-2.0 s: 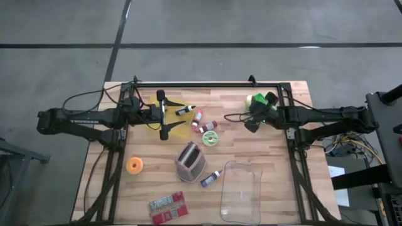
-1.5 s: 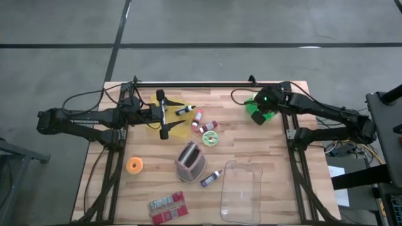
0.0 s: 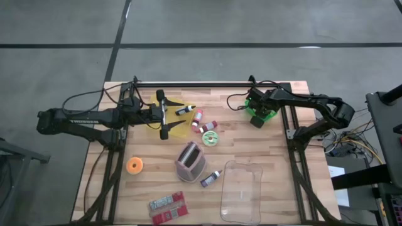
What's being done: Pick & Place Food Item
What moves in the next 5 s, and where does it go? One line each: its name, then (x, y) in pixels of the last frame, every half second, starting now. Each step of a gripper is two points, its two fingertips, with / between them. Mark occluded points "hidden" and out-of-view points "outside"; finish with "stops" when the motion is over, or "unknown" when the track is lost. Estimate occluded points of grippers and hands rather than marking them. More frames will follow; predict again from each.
robot's left gripper: (185, 105)/(186, 120) (185, 105)/(186, 120) (185, 105)/(186, 120) (185, 105)/(186, 121) (185, 105)/(186, 121) (185, 106)/(186, 121) (184, 105)/(186, 121) (179, 103)/(181, 118) (176, 99)/(180, 112) (191, 102)/(193, 115) (208, 108)/(209, 120)
robot's right gripper: (260, 113)/(260, 113) (260, 113)/(260, 113) (259, 116)/(262, 111) (259, 115)/(263, 107) (254, 113)/(259, 105) (243, 121)/(245, 113) (227, 137)/(227, 127) (218, 132)/(217, 123) (219, 128)/(218, 119) (229, 129)/(229, 119) (234, 132)/(235, 122)

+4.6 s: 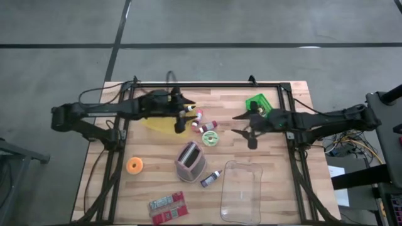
maroon paint bottle: (207, 127) (207, 127) (207, 127) (207, 127) (207, 127) (207, 127) (207, 127) (206, 126) (206, 125) (205, 122) (205, 118)
robot's left gripper: (196, 103)/(198, 116) (210, 109)/(211, 121) (212, 112)/(215, 123) (211, 119)/(214, 130) (209, 120)/(212, 130) (209, 117)/(212, 127) (207, 117)/(210, 126) (204, 120)/(207, 129) (209, 123)/(210, 126) (213, 118)/(214, 121) (208, 113)/(209, 117)

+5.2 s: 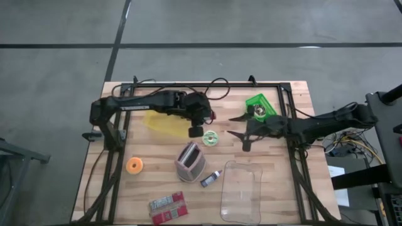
robot's left gripper: (205, 115)/(205, 119) (199, 118)/(199, 122) (200, 117)/(200, 121) (201, 117)/(200, 121) (201, 117)/(201, 121) (202, 117)/(201, 121) (202, 117)/(202, 121) (203, 117)/(202, 121) (204, 113)/(203, 123) (201, 104)/(200, 118) (190, 98)/(192, 114)
robot's right gripper: (227, 131)/(228, 121) (214, 124)/(216, 114) (211, 126)/(213, 116) (209, 125)/(210, 115) (209, 125)/(210, 115) (209, 124)/(209, 116) (209, 125)/(209, 118) (209, 125)/(209, 119) (209, 124)/(209, 118) (208, 121)/(208, 115) (217, 112)/(218, 106)

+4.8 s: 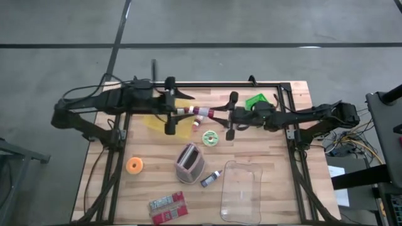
maroon paint bottle: (200, 111) (215, 109) (202, 112) (202, 112) (200, 112) (199, 112) (199, 112) (199, 111) (198, 112) (197, 113) (190, 111)
robot's left gripper: (195, 98)/(195, 114) (184, 101)/(186, 116) (188, 99)/(189, 113) (192, 101)/(191, 114) (189, 101)/(188, 114) (193, 101)/(191, 114) (194, 103)/(193, 114) (193, 106)/(192, 112) (193, 108)/(192, 113) (192, 109)/(191, 115) (188, 107)/(187, 113)
robot's right gripper: (209, 116)/(210, 110) (223, 114)/(224, 107) (211, 117)/(212, 111) (210, 117)/(210, 111) (209, 117)/(210, 110) (208, 117)/(208, 111) (208, 117)/(208, 111) (207, 116)/(208, 110) (207, 116)/(207, 110) (204, 118)/(206, 105) (205, 119)/(206, 106)

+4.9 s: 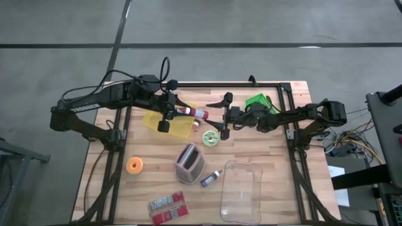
maroon paint bottle: (195, 113) (173, 105) hidden hidden hidden hidden hidden hidden hidden hidden (164, 119)
robot's left gripper: (190, 108)/(189, 114) (170, 101)/(170, 107) (159, 107)/(160, 112) (160, 108)/(161, 113) (161, 110)/(162, 113) (162, 112)/(163, 116) (161, 114)/(162, 117) (162, 115)/(163, 118) (163, 114)/(164, 118) (162, 112)/(165, 120) (163, 110)/(165, 118)
robot's right gripper: (204, 118)/(206, 105) (210, 121)/(212, 109) (217, 127)/(218, 116) (220, 138)/(220, 127) (221, 142)/(220, 131) stops

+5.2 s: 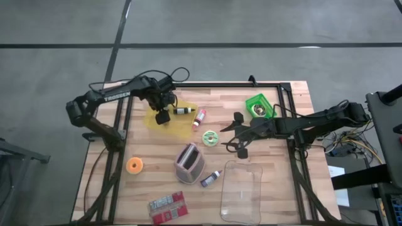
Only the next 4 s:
robot's left gripper: (163, 108)/(165, 116) (168, 92)/(171, 103) (178, 109)/(177, 122) (186, 124)/(185, 137) (177, 126)/(177, 139) stops
robot's right gripper: (221, 143)/(220, 132) (221, 143)/(221, 132) (222, 143)/(221, 132) (222, 136)/(223, 126) (221, 130)/(220, 119) (210, 128)/(209, 120) (208, 133)/(207, 125) (210, 135)/(208, 127) (211, 137)/(211, 129)

